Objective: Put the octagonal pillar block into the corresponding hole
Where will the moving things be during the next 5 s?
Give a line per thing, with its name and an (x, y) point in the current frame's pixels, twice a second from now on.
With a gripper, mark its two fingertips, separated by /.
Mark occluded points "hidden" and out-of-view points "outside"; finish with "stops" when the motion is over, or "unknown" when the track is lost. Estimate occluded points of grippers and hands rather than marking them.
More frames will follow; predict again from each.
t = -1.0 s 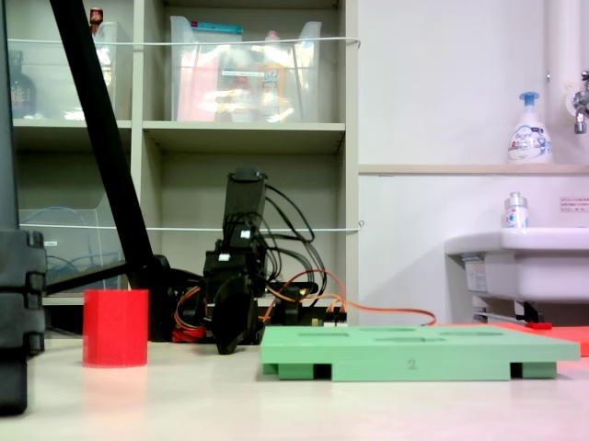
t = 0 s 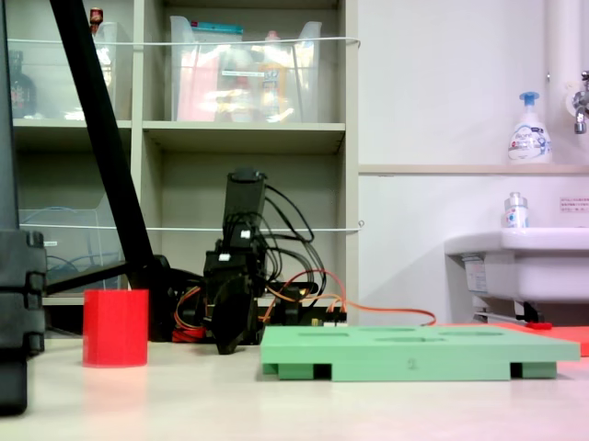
red octagonal pillar block: (115, 328) (115, 328) (115, 328) (115, 328) (115, 328) (115, 328) (116, 327) (121, 323) (129, 316) (165, 265) (323, 267)
gripper: (238, 395)/(237, 370) (212, 381)/(227, 371) (214, 299)/(229, 296) (197, 253)/(217, 245) (177, 268)/(182, 278) (170, 286)/(175, 301) (170, 305)/(176, 324) (171, 318)/(175, 334) (179, 293)/(186, 309) (193, 261)/(213, 261) (269, 258)/(330, 260)

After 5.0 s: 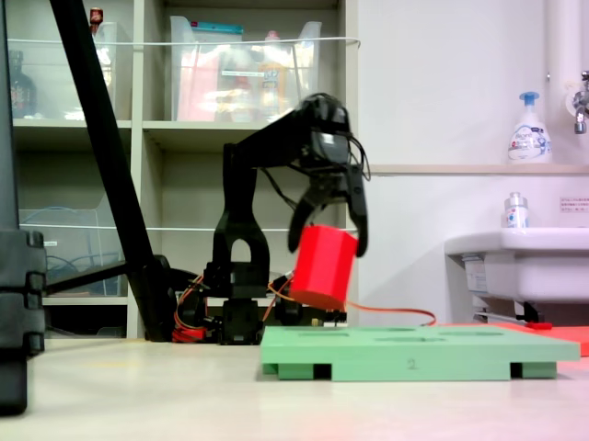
red octagonal pillar block: (323, 267) (409, 273) (450, 283) (469, 296) (469, 305) (469, 305) (472, 321) (473, 328) stops
gripper: (269, 258)/(330, 260) (349, 274)/(410, 269) (388, 285)/(449, 276) (404, 301)/(465, 291) (405, 313)/(465, 305) (405, 319)/(466, 311) (414, 333)/(479, 321) (393, 293)/(486, 271) (284, 149)/(349, 94) (201, 268)/(205, 223) (235, 391)/(233, 355)

